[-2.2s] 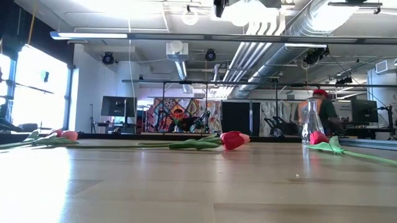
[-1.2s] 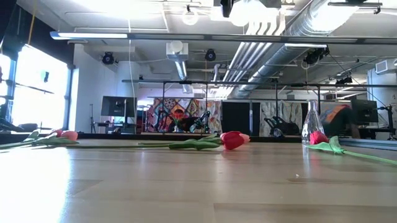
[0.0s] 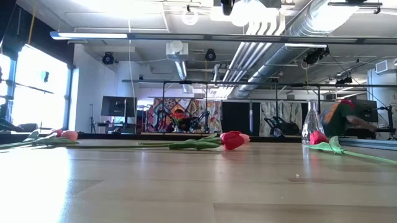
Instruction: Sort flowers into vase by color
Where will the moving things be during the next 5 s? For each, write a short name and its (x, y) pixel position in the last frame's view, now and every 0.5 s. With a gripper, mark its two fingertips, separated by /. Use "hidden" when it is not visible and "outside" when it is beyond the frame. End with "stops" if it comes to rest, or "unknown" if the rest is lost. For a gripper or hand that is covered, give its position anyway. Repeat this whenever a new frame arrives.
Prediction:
red tulip: (180, 144) (180, 144) (180, 144) (180, 144) (180, 144) (184, 129) (188, 113) (191, 91) (189, 57) (202, 53) (214, 49)
robot's left gripper: outside outside outside (221, 60)/(223, 54) (192, 128)/(192, 126) (188, 152)/(188, 151) (191, 134)/(191, 134) (198, 81)/(198, 81) (199, 53)/(199, 53) (209, 42)/(209, 42) (233, 28)/(233, 28)
robot's right gripper: outside outside outside outside outside outside outside outside (263, 18)/(272, 21) (244, 35)/(250, 42) (235, 18)/(241, 29)

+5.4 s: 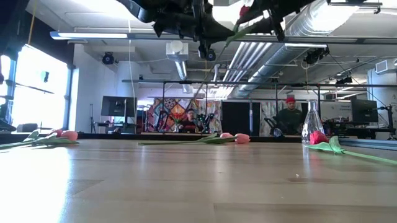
red tulip: (225, 46) (250, 44) (276, 42) (303, 35) (311, 40) (313, 45) (311, 65) (308, 81) stops
robot's left gripper: (235, 35)/(235, 35) (235, 37)/(235, 36) (219, 62)/(221, 57) (219, 62)/(221, 57) (220, 62)/(221, 57) (220, 62)/(221, 57) (219, 63)/(220, 58) (218, 64)/(219, 59) (215, 67)/(216, 62) (222, 63)/(223, 58) (222, 49)/(222, 43)
robot's right gripper: (238, 24)/(242, 32) (239, 25)/(239, 25) (277, 26)/(278, 26) (305, 12)/(305, 12) (309, 19)/(309, 19) (310, 22)/(310, 22) (302, 22)/(316, 23) (289, 8)/(301, 17) (277, 13)/(289, 22) (279, 28)/(294, 34) (297, 63)/(316, 65)

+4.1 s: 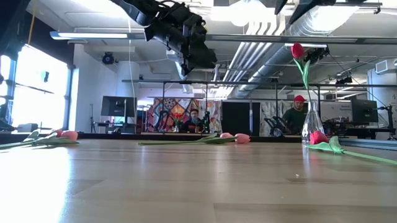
red tulip: (341, 149) (341, 149) (341, 149) (343, 149) (343, 145) (334, 124) (326, 102) (313, 61) (314, 51) (331, 43) (332, 48)
robot's left gripper: (216, 67)/(217, 62) (223, 61)/(224, 56) (220, 48)/(220, 42) (213, 56)/(213, 51) (210, 59)/(211, 54) (203, 67)/(204, 63) (201, 68)/(203, 63) (204, 67)/(206, 63) stops
robot's right gripper: (276, 17)/(289, 25) (281, 31)/(296, 35) (295, 72)/(314, 75) (311, 124)/(333, 125) (321, 152)/(339, 153) (320, 151)/(321, 151) (285, 95)/(285, 95) (290, 50)/(290, 50) (305, 31)/(305, 31) (322, 18)/(322, 18) (336, 24)/(336, 24)

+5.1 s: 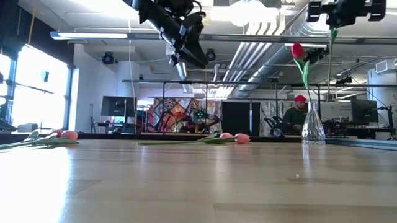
red tulip: (331, 50) (322, 54) (314, 59) (312, 68) (313, 86) stops
robot's left gripper: (205, 68)/(207, 65) (205, 68)/(207, 65) (204, 69)/(206, 66) (200, 72)/(203, 68) (189, 69)/(192, 65) (149, 84)/(152, 81) (87, 103)/(94, 101) (43, 105)/(49, 105) (38, 119)/(44, 119) (32, 146)/(39, 146) (38, 143)/(39, 144)
robot's right gripper: (332, 27)/(332, 27) (317, 25)/(317, 25) (313, 34)/(313, 34) (307, 37)/(315, 37) (303, 22)/(316, 26) outside/(305, 2) outside/(295, 5) outside stops

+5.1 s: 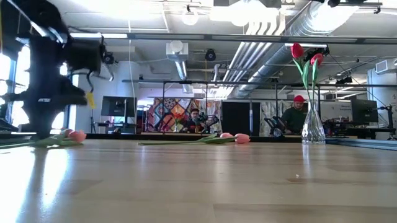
red tulip: (40, 139) (118, 87) (182, 32) (223, 12) (233, 16) (264, 22) (294, 28) (311, 35) (309, 42) (310, 45) (310, 48)
robot's left gripper: (43, 138)/(43, 138) (114, 92)/(114, 92) (187, 23)/(187, 23) (228, 5)/(228, 5) (238, 6)/(238, 6) (231, 32)/(232, 29) (221, 53)/(223, 48) (221, 53)/(223, 48) (218, 57)/(221, 52) (217, 59)/(219, 54) (216, 60)/(218, 55)
robot's right gripper: outside (276, 6)/(284, 18) outside/(254, 11) outside/(236, 12) outside/(233, 4) (240, 7)/(240, 7) (285, 9)/(285, 9) (308, 7)/(308, 7) (304, 15)/(304, 15) (304, 16)/(305, 16) (305, 20)/(307, 20)

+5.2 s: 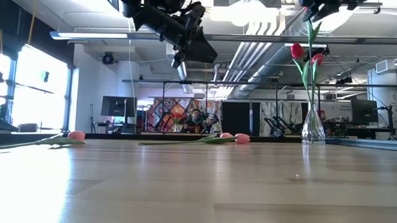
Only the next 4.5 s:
red tulip: (311, 50) (320, 79) stops
pink tulip: (207, 141) (207, 141) (207, 141) (207, 141) (207, 141) (207, 141) (207, 141) (207, 141) (202, 141) (191, 143)
robot's left gripper: (214, 62)/(217, 57) (206, 70)/(210, 66) (185, 97)/(188, 95) (199, 130)/(203, 128) (191, 137)/(193, 137) (181, 144)/(183, 144) (188, 132)/(191, 131) (179, 143)/(181, 142) (171, 147)/(171, 147) (161, 123)/(161, 123)
robot's right gripper: (304, 20)/(311, 21) (300, 17)/(314, 20) outside/(276, 9) outside/(264, 5) outside/(266, 6) outside/(266, 6) outside/(266, 6) outside/(266, 6) outside/(264, 2) outside

